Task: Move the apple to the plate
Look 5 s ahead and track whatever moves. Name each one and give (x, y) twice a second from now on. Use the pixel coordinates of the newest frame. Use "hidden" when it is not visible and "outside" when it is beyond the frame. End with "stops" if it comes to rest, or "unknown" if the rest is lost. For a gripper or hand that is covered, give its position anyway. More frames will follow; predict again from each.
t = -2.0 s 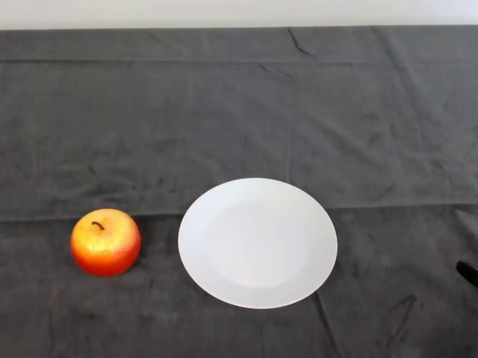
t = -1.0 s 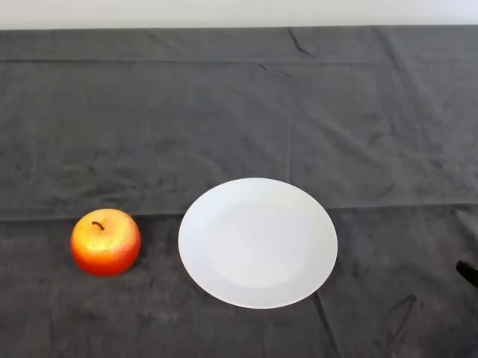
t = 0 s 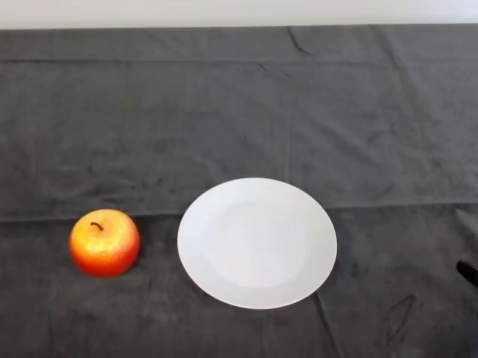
red-yellow apple: (105, 242) (105, 242) (105, 242) (105, 242) (105, 242) (105, 242) (110, 237) (105, 229) (118, 186) (134, 152) (182, 171)
robot's left hand: outside outside outside (37, 246) (60, 216) (94, 221) (137, 235) (133, 239) (144, 202) (162, 167) (208, 183)

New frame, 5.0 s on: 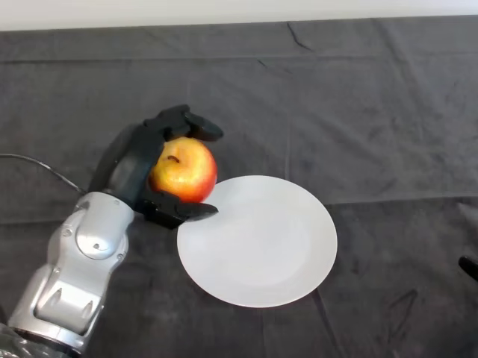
red-yellow apple: (182, 171) (226, 177) (236, 195) (249, 207) (260, 215) (265, 226) (269, 233) (269, 230) (264, 232) stops
robot's left hand: (208, 183) (245, 192) (260, 211) (273, 223) (285, 233) (290, 245) (284, 229) (257, 204) (190, 131) (49, 47) outside

